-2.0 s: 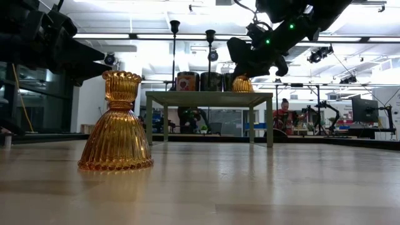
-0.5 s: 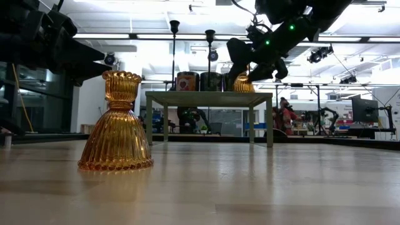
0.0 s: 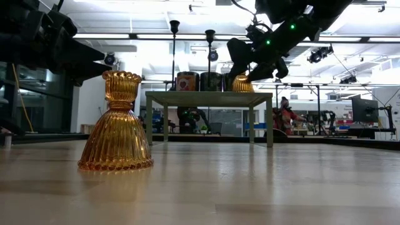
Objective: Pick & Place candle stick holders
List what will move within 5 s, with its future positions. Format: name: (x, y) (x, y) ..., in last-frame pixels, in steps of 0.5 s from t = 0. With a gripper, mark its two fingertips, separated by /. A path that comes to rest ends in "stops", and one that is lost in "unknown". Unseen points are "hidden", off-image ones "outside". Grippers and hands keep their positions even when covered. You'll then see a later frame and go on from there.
robot's right gripper: (230, 76)/(244, 80) (232, 77)/(247, 80) (233, 77)/(247, 80) (233, 76)/(247, 79) (233, 77)/(247, 80) (237, 76)/(254, 80) (237, 74)/(255, 78) (247, 68)/(264, 75) (281, 67)/(286, 83) (304, 60)/(298, 71) (315, 59)/(315, 59)

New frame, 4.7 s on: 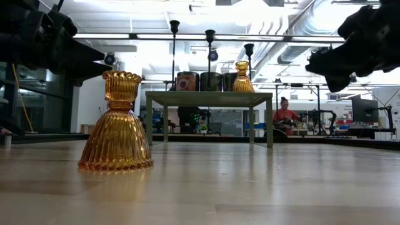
robot's left gripper: (110, 72)/(104, 61) (110, 72)/(104, 61) (110, 72)/(104, 61) (110, 72)/(104, 61) (110, 72)/(104, 61) (110, 72)/(104, 61) (110, 72)/(104, 60) (109, 70)/(100, 58) (103, 85)/(92, 76) (97, 97)/(81, 91) (100, 116)/(86, 115)
robot's right gripper: (309, 62)/(305, 66) (318, 61)/(318, 61) (320, 57)/(320, 57) (318, 61)/(318, 61) stops

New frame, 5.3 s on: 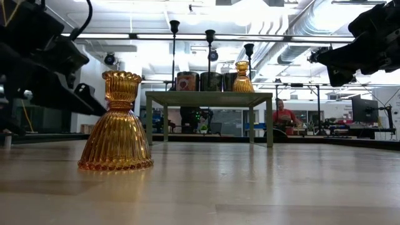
robot's left gripper: (108, 112)/(92, 109) (111, 114)/(93, 112) (125, 112)/(112, 111) (128, 117)/(118, 113) (128, 114)/(121, 111) (128, 114)/(122, 112) (127, 114)/(122, 112) (126, 114)/(122, 113) (126, 114)/(123, 112) (137, 102)/(135, 99) (162, 78)/(162, 75)

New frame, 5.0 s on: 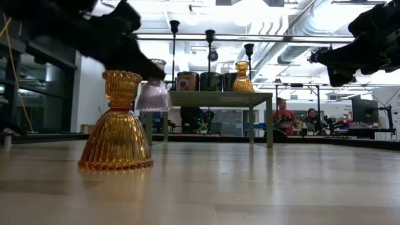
purple glass candlestick holder: (154, 87) (181, 67) (205, 69) (202, 72) (199, 74) stops
robot's left gripper: (162, 78)/(162, 75) (181, 59)/(187, 57) (204, 61)/(211, 60) (200, 68)/(208, 66) (195, 70)/(203, 69) (196, 74)/(203, 73) (196, 75)/(204, 74) stops

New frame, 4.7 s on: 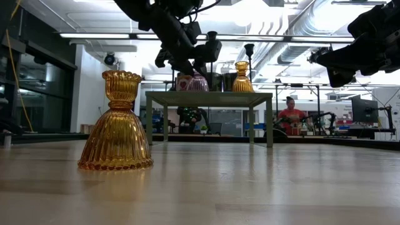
robot's left gripper: (195, 77)/(203, 77) (195, 77)/(202, 77) (195, 77)/(203, 77) (190, 77)/(206, 79) (189, 65)/(205, 66) (162, 50)/(176, 47) (140, 62)/(124, 54) (124, 90)/(85, 81) (127, 103)/(78, 97) (144, 104)/(101, 98) (153, 98)/(113, 91)

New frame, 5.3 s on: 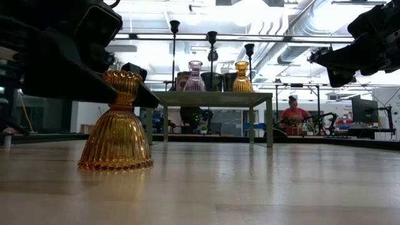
amber glass candlestick holder: (118, 122) (120, 122) (122, 121) (134, 106) (147, 90) (157, 74) (162, 63) (161, 68) (160, 75) (162, 75) (164, 76)
robot's left gripper: (153, 100)/(113, 93) (148, 101)/(122, 97) (144, 100)/(127, 98) (153, 100)/(141, 97) (167, 82)/(165, 78) (166, 61)/(169, 59) (167, 53)/(173, 52) (162, 60)/(170, 59) (160, 71)/(168, 70) (163, 71)/(170, 70) (166, 72)/(174, 72)

